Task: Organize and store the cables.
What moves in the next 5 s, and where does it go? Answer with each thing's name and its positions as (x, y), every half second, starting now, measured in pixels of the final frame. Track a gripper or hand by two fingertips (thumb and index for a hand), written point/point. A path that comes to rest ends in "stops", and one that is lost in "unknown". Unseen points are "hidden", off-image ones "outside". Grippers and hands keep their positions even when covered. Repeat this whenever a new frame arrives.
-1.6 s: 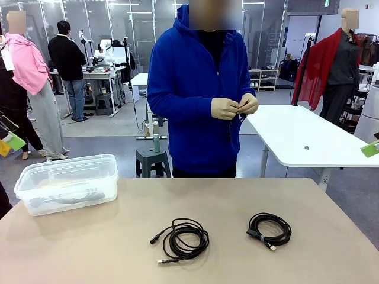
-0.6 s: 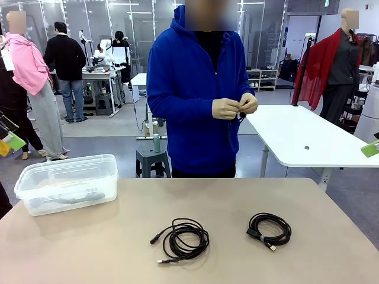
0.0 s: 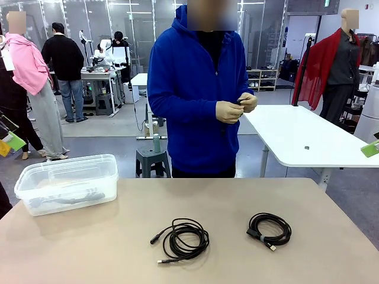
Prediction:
black power cord with plug: (234, 113) (238, 116) (243, 118) (247, 119) (249, 119) (243, 126) (227, 140) (211, 154) (201, 170) (193, 186) (186, 202)
hand on the left: (241, 106)/(243, 108) (245, 106)/(248, 109) (249, 107)/(252, 110) (254, 106)/(257, 108) (257, 106)/(260, 108) (247, 114)/(249, 117) (226, 132)/(227, 137) (204, 150)/(205, 157) (189, 163)/(190, 170) (179, 172)/(179, 179) (168, 180)/(168, 187)
hand on the right: (239, 99)/(240, 102) (245, 104)/(245, 108) (252, 108)/(250, 114) (256, 107)/(254, 113) (259, 109)/(257, 114) (252, 117)/(251, 123) (234, 133)/(235, 140) (216, 148)/(218, 156) (216, 156)/(219, 164) (227, 160)/(230, 166) (239, 163)/(241, 169)

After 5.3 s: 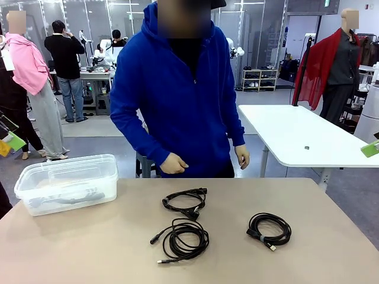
hand on the left: (188, 166)/(183, 171) (186, 175)/(183, 181) (184, 168)/(182, 172) (177, 166)/(175, 170) (168, 167)/(166, 171) (157, 169)/(154, 174) (155, 171)/(152, 176) (162, 173)/(159, 178) stops
hand on the right: (240, 163)/(242, 169) (244, 165)/(246, 170) (249, 174)/(252, 177) (247, 173)/(249, 177) (238, 173)/(239, 177) (223, 174)/(226, 178) (218, 175)/(221, 178) (224, 175)/(227, 178) stops
robot's left gripper: (22, 146)/(17, 131) (22, 146)/(17, 131) (24, 146)/(19, 131) (48, 147)/(46, 132) (87, 144)/(84, 129) (119, 152)/(112, 139) (136, 168)/(125, 157) (142, 170)/(130, 158) (143, 171)/(131, 160) (158, 175)/(143, 167) (168, 177)/(149, 173)

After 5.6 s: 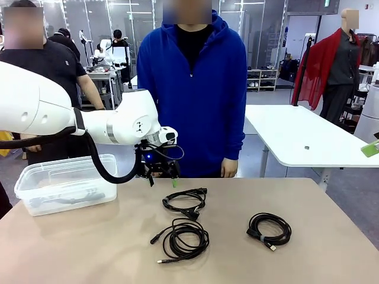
black power cord with plug: (186, 202) (186, 202) (186, 202) (186, 202) (186, 202) (186, 202) (186, 202) (186, 201) (186, 198) (176, 190) (167, 176)
robot's left gripper: (174, 184)/(153, 183) (174, 188)/(152, 188) (176, 189)/(154, 190) (175, 192)/(153, 193) (176, 196)/(154, 196) (177, 198)/(155, 197) (174, 200)/(158, 200) (169, 201)/(164, 201) (168, 199)/(164, 199) (164, 182)/(161, 182) (155, 163)/(151, 162)

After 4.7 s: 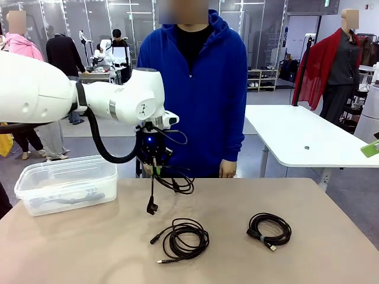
black power cord with plug: (169, 185) (165, 169) (164, 168) (164, 167) (150, 153) (126, 146) (101, 149) (77, 153) (66, 169) (59, 173) (60, 176)
loosely coiled black USB cable: (184, 240) (184, 240) (184, 240) (184, 240) (184, 240) (184, 240) (184, 240) (184, 240) (185, 234) (194, 209) (197, 167)
hand on the left: (158, 172)/(155, 176) (158, 170)/(155, 175) (157, 170)/(154, 174) (156, 169)/(153, 173) (154, 168)/(150, 173) (152, 170)/(149, 174) (152, 171)/(148, 175) (152, 173)/(148, 177) (153, 173)/(149, 177) (146, 173)/(143, 177) (143, 173)/(140, 178)
hand on the right: (220, 175)/(223, 179) (219, 175)/(222, 179) (217, 175)/(220, 179) (215, 175)/(218, 178) (213, 174)/(215, 178) (206, 181)/(209, 187) (197, 193)/(200, 202) (188, 205)/(192, 218) (175, 220)/(177, 225) (181, 192)/(186, 203) (189, 155)/(195, 159)
robot's left gripper: (159, 173)/(155, 173) (153, 156)/(149, 156) (153, 153)/(149, 153) (153, 154)/(149, 153) (138, 136)/(134, 135) (107, 134)/(103, 134) (76, 140)/(72, 140) (61, 144)/(57, 145) (50, 160)/(45, 161) (42, 166)/(38, 167) (43, 172)/(39, 172)

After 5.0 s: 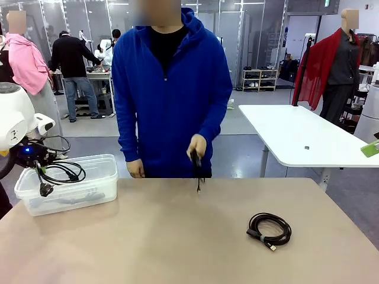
loosely coiled black USB cable: (197, 167) (186, 148) (189, 134) (209, 113) (218, 116) (208, 115) (198, 114) (193, 114) (195, 116) (198, 119) (198, 118)
hand on the left: (143, 173)/(140, 178) (169, 143)/(167, 155) (186, 126)/(185, 138) (200, 107)/(202, 116) (211, 113)/(213, 120) (199, 111)/(203, 119) (189, 110)/(193, 118) (182, 109)/(188, 118) (188, 113)/(195, 122) (195, 118)/(201, 127) (194, 117)/(200, 123)
hand on the right: (189, 155)/(195, 159) (181, 137)/(183, 145) (192, 127)/(193, 138) (222, 111)/(224, 134) (223, 112)/(223, 120) (215, 111)/(213, 119) (208, 109)/(203, 116) (201, 109)/(193, 117) (202, 114)/(197, 121) (204, 119)/(201, 124) (206, 117)/(201, 121)
robot's left gripper: (43, 172)/(39, 172) (44, 179)/(40, 180) (43, 179)/(39, 180) (43, 180)/(39, 180) (49, 187)/(36, 188) (51, 177)/(26, 179) (50, 176)/(23, 178) (48, 175)/(21, 176) (48, 175)/(22, 177) (48, 175)/(22, 177) (50, 158)/(25, 154)

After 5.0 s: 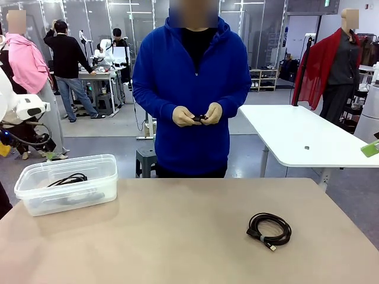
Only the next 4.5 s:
loosely coiled black USB cable: (198, 118) (200, 117) (198, 115) (199, 117) (200, 118) (201, 119) (201, 119) (202, 120) (210, 113) (229, 107)
hand on the left: (194, 117)/(200, 123) (196, 115)/(196, 121) (196, 114)/(198, 119) (196, 115)/(198, 120) (198, 114)/(204, 121) (198, 116)/(203, 122) (198, 117)/(203, 122) (197, 118)/(202, 123) (209, 111)/(212, 115) (233, 107)/(235, 112)
hand on the right: (206, 117)/(201, 121) (205, 109)/(204, 114) (197, 111)/(198, 117) (197, 113)/(199, 120) (200, 114)/(200, 118) (202, 116)/(201, 120) (205, 117)/(203, 121) (207, 118)/(205, 123) (213, 109)/(212, 115) (228, 103)/(231, 106)
robot's left gripper: (50, 158)/(25, 154) (58, 152)/(38, 144) (45, 156)/(30, 146) (21, 167)/(11, 152) outside stops
robot's right gripper: (378, 140)/(366, 152) (378, 140)/(366, 152) (377, 140)/(366, 152) (371, 138)/(360, 152) (343, 152)/(338, 173) (314, 169)/(311, 194) (290, 181)/(286, 205) (286, 193)/(282, 216) (285, 193)/(281, 216) (287, 199)/(283, 221)

